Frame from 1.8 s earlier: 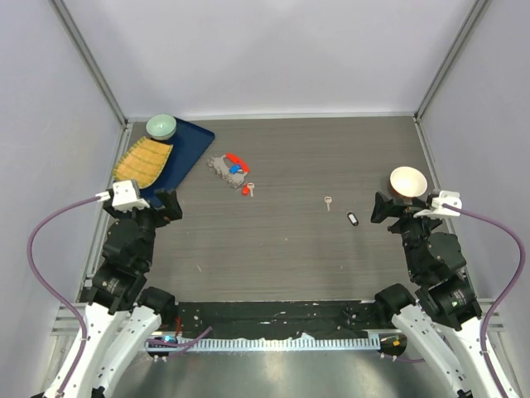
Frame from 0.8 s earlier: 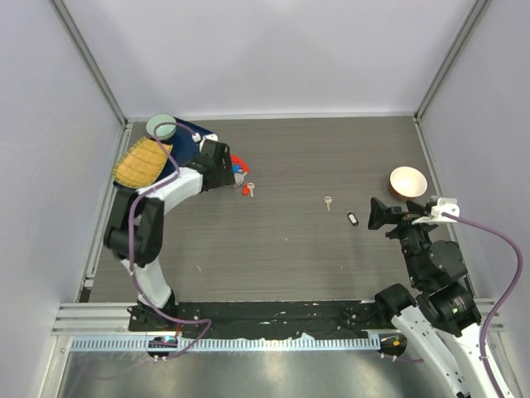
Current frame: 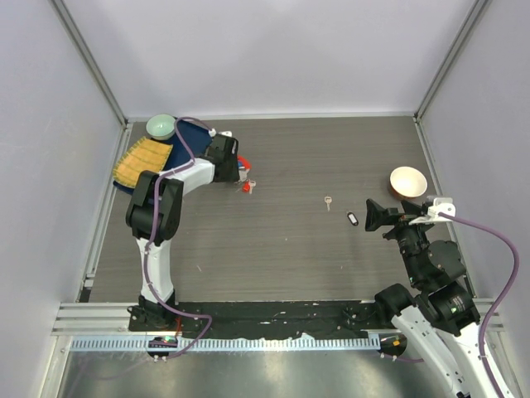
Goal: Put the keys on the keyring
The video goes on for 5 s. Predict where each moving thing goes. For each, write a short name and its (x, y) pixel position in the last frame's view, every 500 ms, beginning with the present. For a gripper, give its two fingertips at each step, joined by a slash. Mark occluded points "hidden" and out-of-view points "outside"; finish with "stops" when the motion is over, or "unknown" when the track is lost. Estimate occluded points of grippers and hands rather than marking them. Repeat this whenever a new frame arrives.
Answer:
metal key holder with red handle: (232, 169) (246, 175) (255, 223) (259, 235) (260, 237) (257, 237) (255, 239) (261, 236) (269, 237) stops
key with red tag: (248, 187) (253, 195) (264, 242) (274, 255) (282, 259) stops
robot's left gripper: (229, 179)/(236, 178) (242, 188)/(242, 188) (245, 236)/(247, 237) (253, 245)/(264, 248) (219, 231)/(232, 231) (195, 232)/(210, 230) (198, 232)/(213, 230) (214, 228)/(229, 230) (232, 230)/(245, 237) (226, 225)/(239, 230) (224, 226)/(238, 230)
robot's right gripper: (368, 199)/(401, 199) (365, 200)/(397, 199) (339, 205)/(368, 200) (311, 220)/(334, 213) (284, 239)/(295, 229) (262, 246)/(264, 239) (260, 253)/(260, 252) (263, 247)/(263, 247) (269, 247)/(269, 247) (274, 253)/(274, 253) (270, 245)/(274, 239)

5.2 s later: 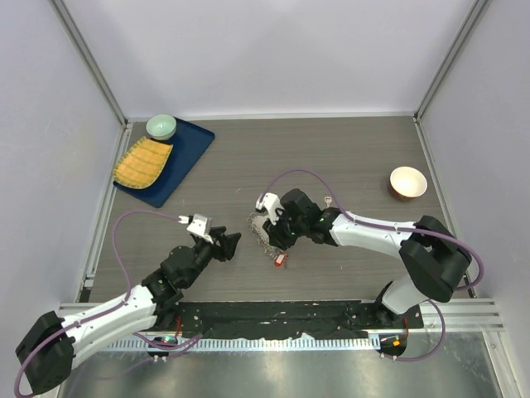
metal key holder with red handle: (270, 234) (271, 234) (271, 234) (271, 231) (270, 222) (267, 222) (266, 221) (266, 221) (266, 221) stops
key with red tag: (282, 260) (282, 260) (282, 260) (280, 257) (275, 248) (276, 245) stops
robot's left gripper: (226, 228)/(239, 233) (249, 245)/(259, 248) (262, 251)/(267, 252) (265, 252)/(265, 252) (260, 237)/(260, 237) (257, 236)/(257, 236) (246, 233)/(254, 235) (250, 235)/(260, 238) (258, 238)/(263, 241) (260, 242)/(264, 244) (260, 242)/(267, 246)
robot's right gripper: (271, 243)/(275, 237) (280, 230)/(290, 221) (291, 226)/(306, 217) (292, 227)/(307, 218) (294, 229)/(309, 219) (294, 231)/(308, 221) stops

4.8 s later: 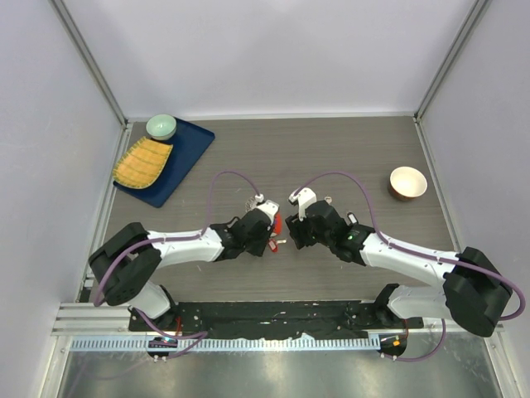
metal key holder with red handle: (263, 217) (263, 217) (263, 218) (263, 218) (262, 218) (258, 218) (255, 222) (254, 230) stops
key with red tag: (276, 244) (278, 244) hidden hidden hidden hidden hidden (258, 254) (261, 257) (262, 259) (252, 255)
robot's left gripper: (258, 242)/(265, 246) (266, 237)/(272, 240) (266, 240)/(269, 241) (263, 238)/(269, 240) (263, 239)/(268, 240) (261, 240)/(262, 241) (259, 235)/(259, 235) (252, 249)/(252, 249) (256, 256)/(256, 256) (258, 255)/(258, 255) (251, 249)/(251, 249)
robot's right gripper: (291, 234)/(306, 224) (291, 234)/(306, 224) (291, 234)/(306, 224) (292, 234)/(306, 224) (292, 234)/(306, 224) (292, 234)/(306, 224) (291, 233)/(306, 223) (279, 238)/(292, 227) (264, 247)/(271, 240) (258, 250)/(261, 246) (263, 255)/(263, 255)

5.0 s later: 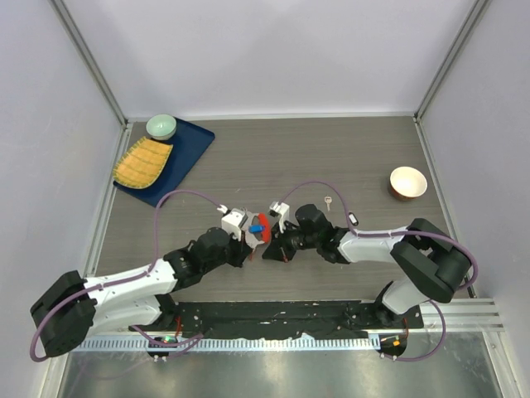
metal key holder with red handle: (255, 230) (257, 232) (257, 232) (257, 232) (257, 233) (256, 233) (257, 234) (262, 232) (265, 232) (271, 229) (273, 228)
key with red tag: (251, 255) (257, 263) (258, 263) (258, 263) (258, 263) (259, 262) (270, 257) (283, 254) stops
robot's left gripper: (251, 248)/(251, 248) (253, 251)/(253, 251) (248, 251)/(255, 254) (247, 253)/(255, 257) (244, 253)/(252, 257) (240, 254)/(242, 254) (237, 250)/(240, 251) (242, 248)/(246, 249) (258, 247)/(263, 249) (264, 245)/(268, 246) (267, 244)/(269, 244)
robot's right gripper: (263, 256)/(263, 256) (262, 252)/(264, 247) (260, 254)/(263, 249) (261, 251)/(265, 246) (261, 249)/(265, 245) (258, 254)/(262, 249) (260, 255)/(264, 252) (276, 249)/(278, 248) stops

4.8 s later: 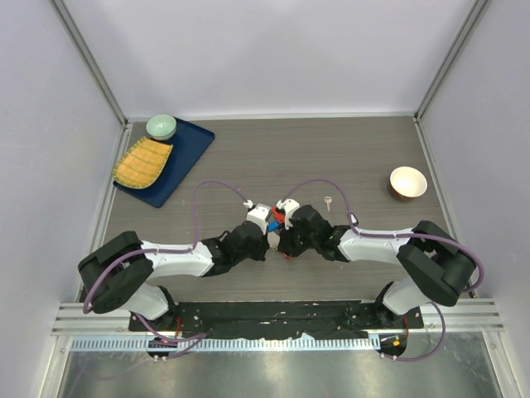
metal key holder with red handle: (272, 228) (274, 227) (273, 228) (277, 234) (287, 239) (291, 242) (289, 247) (286, 249) (283, 253) (277, 252) (272, 246)
key with red tag: (286, 254) (286, 253) (281, 250) (284, 246) (293, 245) (292, 249) (290, 253) (288, 256) (286, 260) (280, 266) (274, 269)
robot's left gripper: (267, 244)/(268, 245) (268, 243)/(269, 243) (265, 237)/(265, 237) (270, 228)/(270, 228) (281, 228)/(281, 228) (285, 229)/(285, 229) (287, 232)/(287, 232) (288, 230)/(288, 230) (285, 238)/(285, 238) (278, 244)/(279, 245) (261, 247)/(268, 256)
robot's right gripper: (279, 249)/(280, 248) (280, 248)/(281, 247) (280, 246)/(282, 244) (283, 233)/(293, 221) (290, 224)/(300, 210) (292, 234)/(296, 223) (289, 238)/(293, 229) (288, 238)/(290, 233) (283, 241)/(284, 240) (280, 247)/(280, 247) (276, 245)/(276, 245)

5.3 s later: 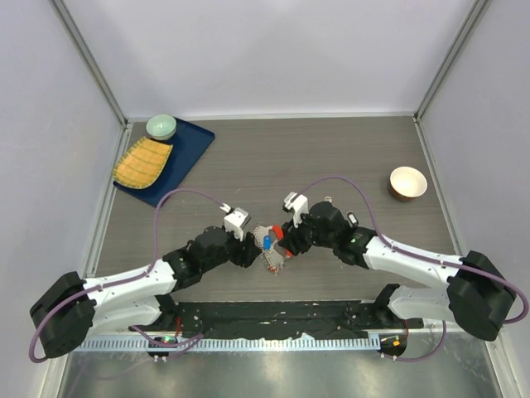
metal key holder with red handle: (272, 246) (272, 246) (272, 246) (272, 246) (272, 246) (274, 244) (280, 254) (283, 259) (280, 249) stops
robot's left gripper: (249, 242)/(261, 249) (241, 236)/(253, 239) (245, 224)/(251, 224) (249, 226)/(252, 226) (251, 227)/(254, 227) (254, 226)/(254, 226) (277, 216)/(277, 216) (277, 232)/(277, 232) (267, 222)/(274, 226) stops
robot's right gripper: (280, 243)/(287, 234) (282, 235)/(302, 223) (278, 234)/(299, 224) (278, 234)/(299, 225) (278, 234)/(299, 225) (279, 234)/(299, 224) (287, 222)/(309, 208) (299, 232)/(322, 221) (301, 232)/(325, 223) stops

